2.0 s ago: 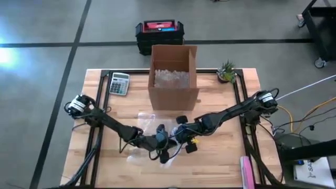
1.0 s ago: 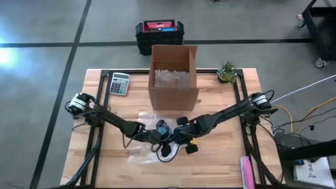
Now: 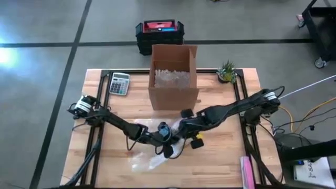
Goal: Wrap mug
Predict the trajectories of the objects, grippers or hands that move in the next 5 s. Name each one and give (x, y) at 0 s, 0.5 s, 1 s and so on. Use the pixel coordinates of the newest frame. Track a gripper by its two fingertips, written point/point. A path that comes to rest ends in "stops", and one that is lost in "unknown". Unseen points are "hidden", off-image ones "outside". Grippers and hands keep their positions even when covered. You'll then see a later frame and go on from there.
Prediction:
mug: (174, 140) (174, 140) (174, 140) (175, 139) (175, 139) (177, 138) (179, 138) stops
bubble wrap sheet: (156, 143) (156, 143) (156, 142) (156, 142) (157, 142) (158, 142) (158, 143) (159, 143) (160, 143) (161, 143) (166, 140)
left gripper: (174, 142)/(175, 139) (174, 142)/(175, 139) (172, 144)/(174, 133) (173, 142)/(175, 132) (176, 138)/(177, 133) (176, 138)/(177, 133) (175, 139)/(176, 132) (173, 140)/(175, 130) (152, 148)/(154, 138) (142, 149)/(143, 144) (156, 140)/(156, 138)
right gripper: (173, 132)/(176, 141) (169, 133)/(171, 137) (169, 136)/(171, 138) (170, 135)/(172, 140) (171, 133)/(174, 141) (172, 134)/(175, 142) (173, 137)/(175, 142) (175, 140)/(176, 143) (175, 139)/(176, 142) (185, 134)/(187, 142) (185, 135)/(187, 142)

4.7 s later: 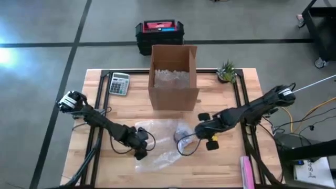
bubble wrap sheet: (162, 143) (169, 139) (174, 139) stops
left gripper: (142, 147)/(143, 145) (165, 136)/(165, 134) (178, 136)/(179, 134) (185, 136)/(185, 134) (182, 138)/(183, 135) (180, 139)/(180, 136) (178, 139)/(179, 136) (178, 138)/(179, 136) (178, 138)/(179, 135) (180, 138)/(180, 133) (181, 137)/(181, 132)
right gripper: (191, 131)/(194, 143) (181, 137)/(182, 141) (179, 137)/(180, 141) (178, 137)/(179, 142) (176, 136)/(178, 142) (175, 134)/(178, 143) (175, 135)/(177, 143) (174, 137)/(176, 142) stops

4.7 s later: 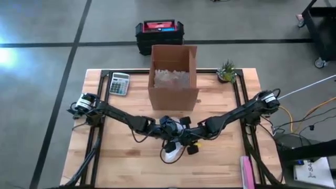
right gripper: (173, 139)/(174, 141) (173, 139)/(174, 141) (173, 139)/(174, 141) (173, 139)/(174, 141) (173, 139)/(174, 141) (173, 139)/(174, 141) (173, 139)/(174, 141) (173, 139)/(174, 141) (173, 139)/(174, 142) (172, 140)/(176, 148) (170, 142)/(175, 150)

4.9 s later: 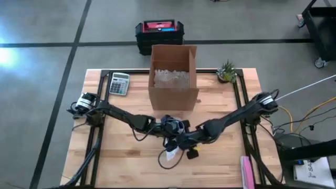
left gripper: (181, 136)/(182, 133) (180, 137)/(181, 134) (179, 138)/(180, 135) (179, 139)/(180, 135) (180, 139)/(180, 135) (179, 139)/(180, 131) (179, 138)/(180, 134) (176, 137)/(177, 129) (177, 136)/(178, 125) (180, 134)/(180, 128) (180, 133)/(181, 130)
right gripper: (170, 142)/(175, 151) (171, 141)/(174, 147) (172, 141)/(174, 144) (172, 135)/(174, 142) (173, 133)/(175, 141) (173, 136)/(174, 139) (174, 134)/(176, 141) (174, 135)/(176, 140) (174, 136)/(175, 139) (174, 135)/(176, 140) (174, 135)/(177, 143)

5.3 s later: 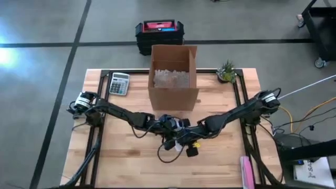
right gripper: (174, 137)/(177, 146) (173, 136)/(175, 139) (177, 130)/(179, 137) (182, 124)/(185, 136) (182, 126)/(184, 135) (180, 130)/(181, 134) (180, 132)/(181, 134) (180, 133)/(181, 136) (180, 134)/(181, 137) (180, 135)/(183, 141) (180, 136)/(186, 146)

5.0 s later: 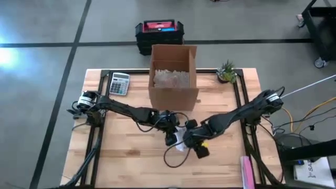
mug: (181, 138) (182, 138) (180, 115) (175, 87) (172, 73) (173, 73) (174, 77) (176, 81) stops
bubble wrap sheet: (181, 138) (182, 138) (180, 116) (175, 87) (172, 73) (172, 73) (174, 77) (175, 80) stops
left gripper: (179, 134)/(180, 131) (171, 137)/(173, 130) (159, 135)/(160, 127) (151, 131)/(152, 126) (150, 129)/(151, 127) (151, 129)/(151, 127) (151, 128)/(152, 127) (152, 128)/(152, 126) (151, 124)/(151, 123) (149, 120)/(149, 119) (145, 111)/(145, 110)
right gripper: (181, 136)/(186, 146) (179, 136)/(184, 144) (180, 116)/(182, 124) (176, 89)/(178, 96) (168, 71)/(173, 76) (171, 66)/(176, 72) (177, 66)/(182, 72) (182, 65)/(188, 73) (199, 83)/(202, 88) (203, 101)/(204, 104) (207, 111)/(207, 112)

